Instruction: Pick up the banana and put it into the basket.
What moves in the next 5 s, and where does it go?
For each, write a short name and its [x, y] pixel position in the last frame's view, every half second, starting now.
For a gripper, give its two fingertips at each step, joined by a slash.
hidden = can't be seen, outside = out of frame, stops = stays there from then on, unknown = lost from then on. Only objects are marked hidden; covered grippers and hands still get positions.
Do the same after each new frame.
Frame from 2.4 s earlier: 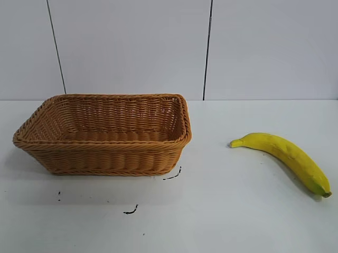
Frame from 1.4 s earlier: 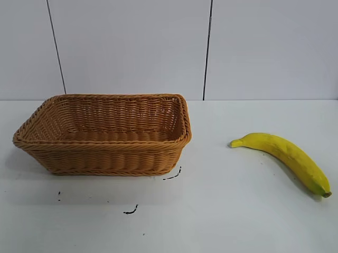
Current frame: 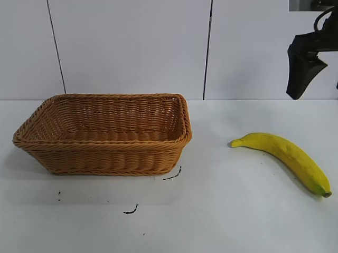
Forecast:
yellow banana: [288, 157] [288, 157] [288, 157] [288, 157] [289, 155] [293, 139] [296, 87] [266, 60] [209, 63] [140, 71] [118, 95]
black robot gripper: [294, 99]/[337, 96] [283, 124]/[328, 121] [272, 149]/[318, 146] [267, 163]/[314, 160] [269, 166]/[314, 163] [287, 151]/[316, 145] [294, 100]/[320, 94] [265, 74]/[290, 65] [210, 78]/[230, 67] [146, 87]/[165, 73] [126, 108]/[140, 94]

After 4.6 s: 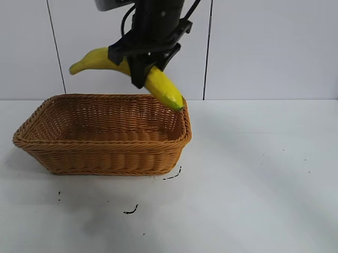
yellow banana: [132, 72] [116, 98] [117, 110] [126, 132] stops
black robot gripper: [138, 88]/[157, 74] [125, 111]/[138, 96] [125, 122]/[138, 107] [115, 126]/[148, 99] [148, 88]/[189, 78] [204, 64]/[249, 65] [256, 58]/[302, 61] [279, 74]/[328, 77] outside outside outside

